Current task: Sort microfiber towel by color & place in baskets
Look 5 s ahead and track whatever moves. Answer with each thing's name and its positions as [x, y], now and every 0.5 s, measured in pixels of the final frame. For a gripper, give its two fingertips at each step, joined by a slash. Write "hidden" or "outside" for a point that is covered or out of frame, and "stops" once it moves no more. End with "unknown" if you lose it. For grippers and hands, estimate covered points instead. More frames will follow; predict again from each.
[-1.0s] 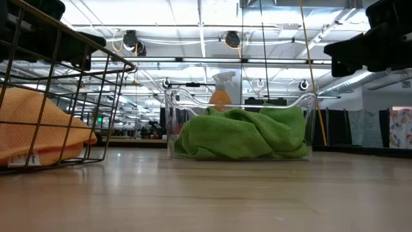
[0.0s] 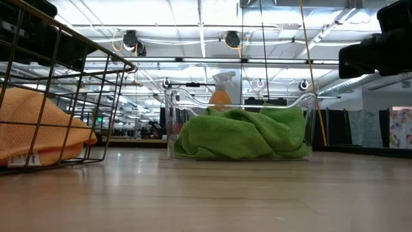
robot's left gripper: [97, 46]/[97, 46] [90, 44]/[90, 44] [90, 42]/[90, 42] [98, 48]/[98, 48] [94, 46]/[94, 46] [93, 47]/[93, 47] [98, 51]/[98, 51] stops
robot's right gripper: [341, 53]/[341, 53] [349, 57]/[349, 57] [349, 48]/[349, 48] [346, 53]/[346, 53] stops

